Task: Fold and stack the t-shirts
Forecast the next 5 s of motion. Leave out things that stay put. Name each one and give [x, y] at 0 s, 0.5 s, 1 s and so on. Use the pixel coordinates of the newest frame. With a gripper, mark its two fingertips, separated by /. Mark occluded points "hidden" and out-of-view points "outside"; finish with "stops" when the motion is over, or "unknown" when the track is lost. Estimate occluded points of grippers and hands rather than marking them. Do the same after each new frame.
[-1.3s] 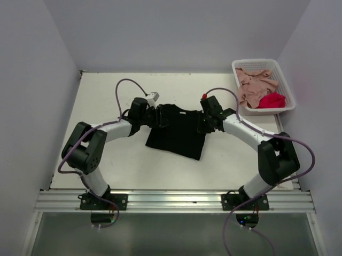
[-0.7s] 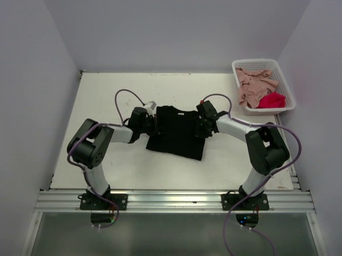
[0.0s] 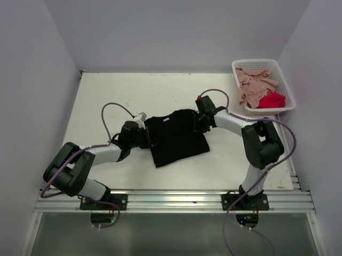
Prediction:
black folded t-shirt: [175, 137] [175, 137] [175, 137] [175, 137] [176, 136] [177, 136] [172, 134] [153, 122] [133, 112] [113, 102] [96, 95]
robot's left gripper: [159, 141]/[159, 141] [144, 133]/[155, 132] [141, 151]/[155, 148] [152, 149]/[163, 144] [159, 142]/[169, 136] [167, 139]/[167, 139] [160, 133]/[160, 133] [139, 125]/[139, 125] [115, 111]/[115, 111] [100, 104]/[100, 104] [80, 108]/[80, 108]
robot's right gripper: [195, 132]/[195, 132] [184, 129]/[184, 129] [178, 140]/[178, 140] [179, 141]/[179, 141] [178, 141]/[178, 141] [178, 141]/[178, 141] [179, 138]/[179, 138] [188, 126]/[188, 126] [195, 131]/[195, 131] [195, 136]/[195, 136] [194, 136]/[194, 136]

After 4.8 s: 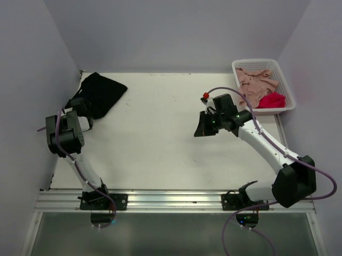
black folded t-shirt: [99, 95] [89, 93] [96, 86] [99, 85] stops
robot's left gripper: [88, 105]/[88, 105] [77, 103]/[77, 103] [95, 95]/[95, 95] [101, 93]/[101, 93] [99, 100]/[97, 89] [102, 85]/[102, 84] [109, 87]/[109, 87] [109, 99]/[109, 99] [107, 85]/[111, 77] [147, 106]/[160, 108] [142, 133]/[156, 137]
robot's right gripper: [195, 135]/[195, 135] [194, 135]/[194, 135] [193, 135]/[193, 135] [194, 136]/[194, 136] [194, 136]/[194, 136] [194, 140]/[194, 140] [196, 140]/[196, 140] [196, 141]/[196, 141] [197, 140]/[200, 140] [199, 140]/[215, 138] [210, 142]/[227, 140]

